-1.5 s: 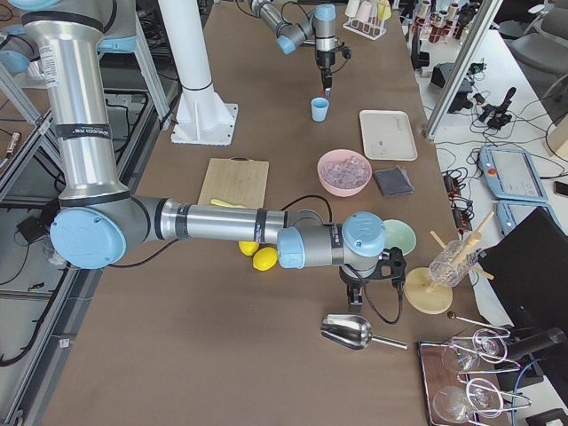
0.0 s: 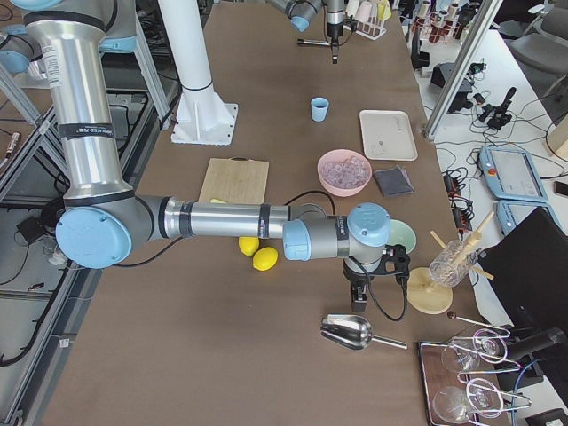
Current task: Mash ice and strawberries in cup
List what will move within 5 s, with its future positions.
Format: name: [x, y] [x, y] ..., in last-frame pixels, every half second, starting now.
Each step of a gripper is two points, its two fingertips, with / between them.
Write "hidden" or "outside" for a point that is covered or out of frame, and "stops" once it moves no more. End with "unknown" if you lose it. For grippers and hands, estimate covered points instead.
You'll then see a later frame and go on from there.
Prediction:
steel muddler with black tip: [315, 43] [315, 43] [315, 43] [315, 43] [315, 43] [315, 43] [318, 43] [324, 44] [336, 47] [352, 52] [364, 56]
robot's left gripper: [333, 58]/[333, 65] [334, 41]/[334, 49] [331, 30]/[331, 38] [328, 31]/[329, 40] [327, 35]/[327, 42] [324, 40]/[324, 46] [323, 44]/[322, 47] [325, 44]/[325, 46] [355, 46]/[354, 48] [382, 40]/[381, 41] [376, 50]/[373, 51]
robot's right gripper: [354, 273]/[356, 305] [355, 270]/[358, 301] [357, 268]/[360, 299] [357, 263]/[360, 294] [359, 261]/[362, 292] [356, 265]/[359, 296] [356, 266]/[359, 297] [357, 265]/[360, 296] [354, 264]/[357, 296] [353, 264]/[356, 296] [352, 259]/[356, 290]

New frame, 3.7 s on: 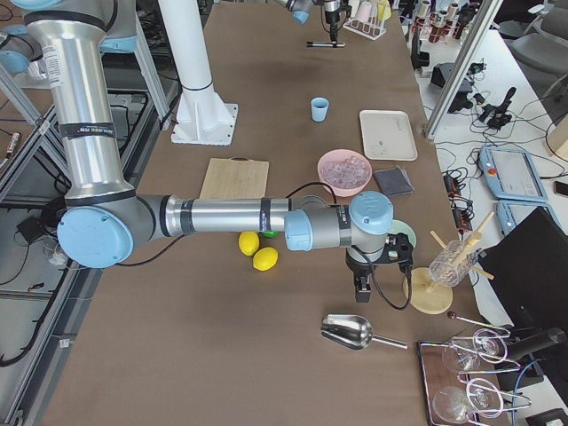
steel muddler with black tip: [326, 44] [342, 49] [359, 54] [357, 55] [343, 59] [335, 72] [329, 80] [330, 76] [328, 78] [325, 85] [332, 64]
robot's left gripper: [334, 45]/[333, 47] [368, 45]/[367, 46] [382, 44]/[381, 45] [368, 46]/[365, 46] [350, 51]/[345, 51] [345, 63]/[340, 63] [335, 75]/[331, 75] [334, 71]/[329, 72] [337, 68]/[332, 69] [332, 76]/[327, 77] [341, 57]/[336, 56]
robot's right gripper: [356, 265]/[359, 296] [353, 264]/[356, 296] [353, 262]/[356, 294] [352, 258]/[355, 289] [351, 255]/[355, 285] [350, 255]/[353, 285] [349, 256]/[352, 286] [346, 259]/[350, 289] stops

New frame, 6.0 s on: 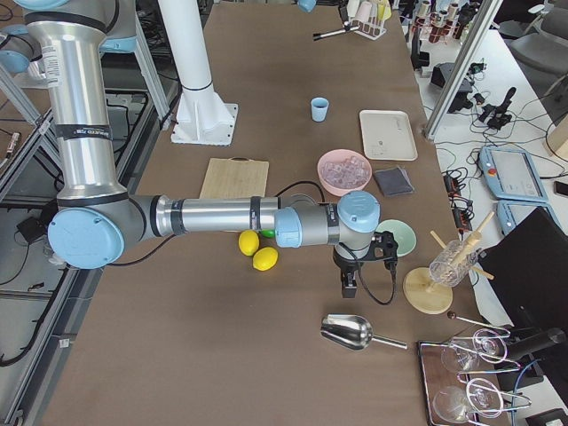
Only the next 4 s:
steel muddler with black tip: [335, 33] [328, 34] [320, 35] [316, 37] stops
robot's left gripper: [347, 32]/[347, 32] [334, 36]/[333, 37] [325, 37]/[325, 39] [324, 36]/[324, 39] [326, 31]/[324, 38] [343, 10]/[341, 17] outside/[342, 2] outside outside

